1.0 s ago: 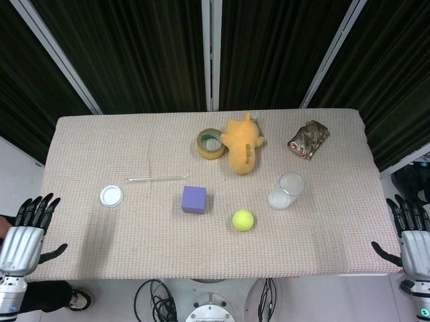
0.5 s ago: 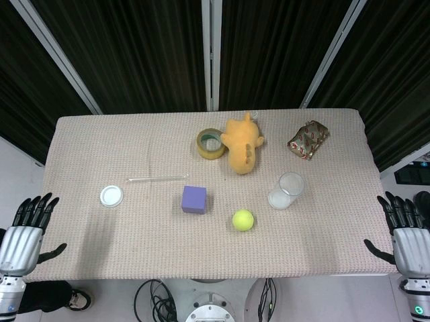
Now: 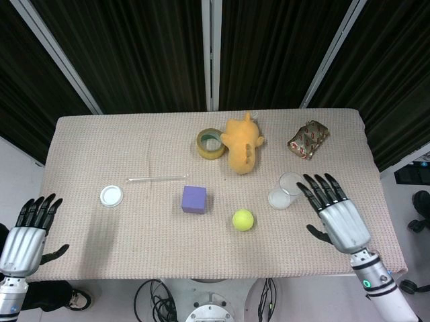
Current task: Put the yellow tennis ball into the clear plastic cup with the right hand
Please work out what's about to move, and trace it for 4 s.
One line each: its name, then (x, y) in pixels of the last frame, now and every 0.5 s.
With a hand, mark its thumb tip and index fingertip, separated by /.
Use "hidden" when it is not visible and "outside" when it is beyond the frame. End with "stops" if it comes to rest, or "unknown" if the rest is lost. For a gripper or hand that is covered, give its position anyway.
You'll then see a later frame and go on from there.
yellow tennis ball: (243, 220) (243, 220) (243, 220) (243, 220) (242, 217) (248, 201) (290, 179) (294, 182) (294, 186)
left robot hand: (69, 246)/(62, 199) (64, 248)/(56, 202) (61, 249)/(52, 203) (59, 249)/(49, 203) (57, 249)/(46, 202) (57, 249)/(45, 202) (62, 247)/(52, 200) (63, 247)/(54, 200) (64, 247)/(56, 200)
right robot hand: (308, 226)/(298, 183) (259, 222)/(244, 196) (239, 226)/(225, 209) (238, 229)/(223, 210) (241, 226)/(229, 209) (249, 212)/(235, 192) (289, 191)/(281, 168) (293, 194)/(285, 163) (293, 199)/(282, 155)

